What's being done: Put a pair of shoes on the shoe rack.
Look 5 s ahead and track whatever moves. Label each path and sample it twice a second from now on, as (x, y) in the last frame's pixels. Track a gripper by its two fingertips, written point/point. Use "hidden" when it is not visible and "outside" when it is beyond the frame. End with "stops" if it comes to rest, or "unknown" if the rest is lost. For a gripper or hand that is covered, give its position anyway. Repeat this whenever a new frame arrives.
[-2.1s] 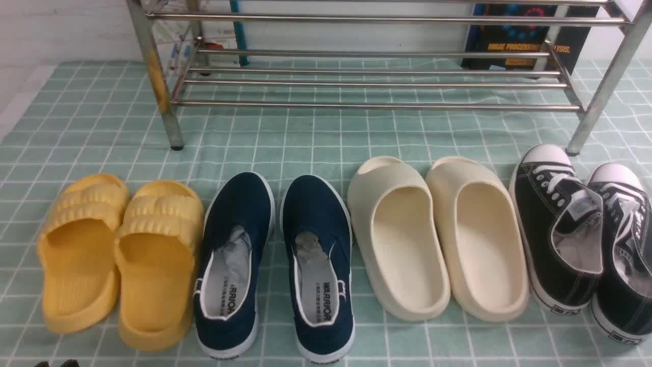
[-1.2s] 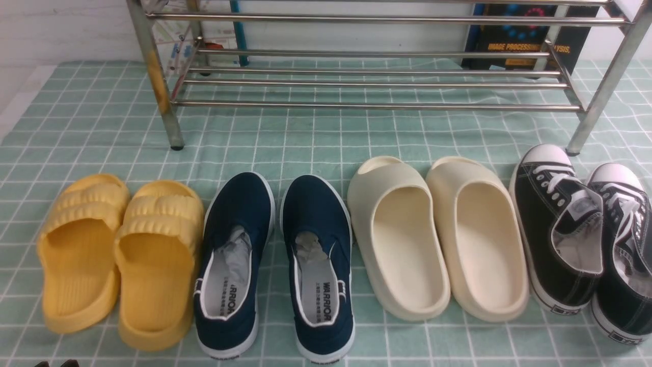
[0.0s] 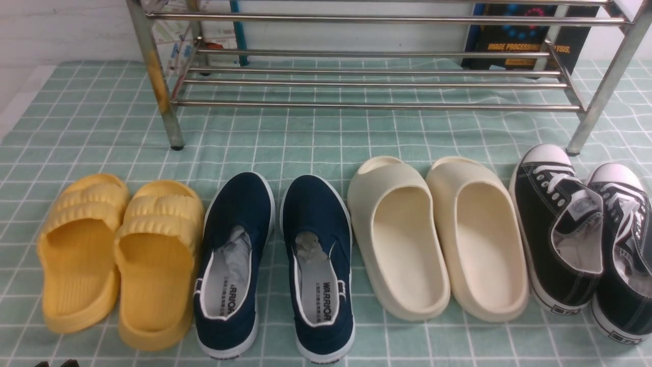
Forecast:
black canvas sneaker: (557, 229) (557, 229) (557, 229) (560, 230) (563, 230) (555, 178) (480, 108) (467, 80) stops
robot's right gripper: outside outside (649, 193)/outside (536, 234)/(574, 232) (538, 231)/(539, 231) (525, 183)/(527, 183) (460, 119)/(461, 119) (448, 87)/(450, 86) (436, 74)/(461, 70) (453, 40)/(489, 36) (543, 105)/(589, 93)

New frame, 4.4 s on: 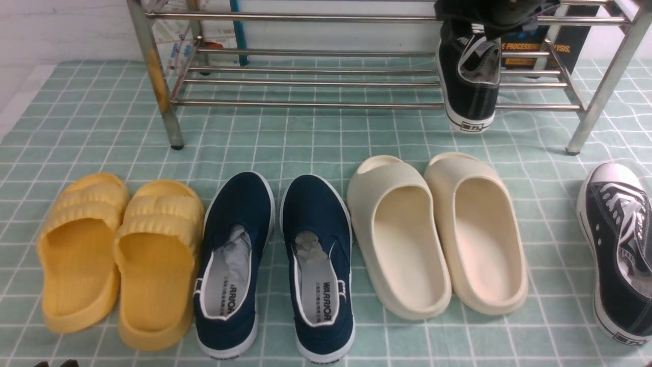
black canvas sneaker: (621, 253) (621, 253) (621, 253) (621, 253) (582, 175) (549, 108) (540, 89) (536, 82) stops
robot's right gripper: (445, 41)/(483, 38) (515, 81)/(557, 71) (595, 229)/(645, 222) (606, 262)/(616, 261) (593, 189)/(596, 188) (531, 110)/(535, 110) (517, 92)/(520, 91) (505, 93)/(544, 81) (517, 101)/(547, 90) (579, 120)/(579, 120) (536, 146)/(536, 146)

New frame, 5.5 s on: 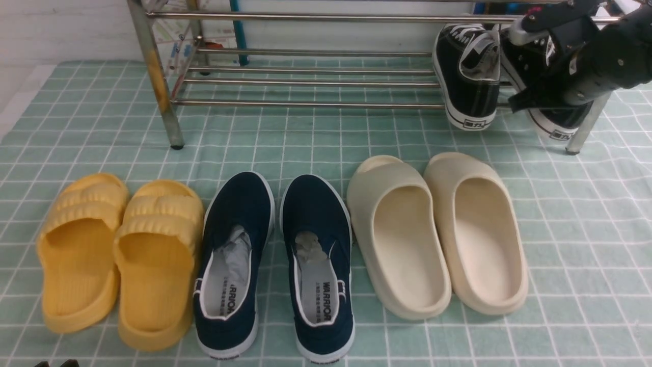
robot's right gripper: (544, 99)/(544, 99) (585, 83)/(591, 82) (544, 101)/(585, 102) (557, 98)/(566, 100) (565, 75)/(574, 77) (555, 67)/(579, 72) (618, 7)/outside outside outside outside outside

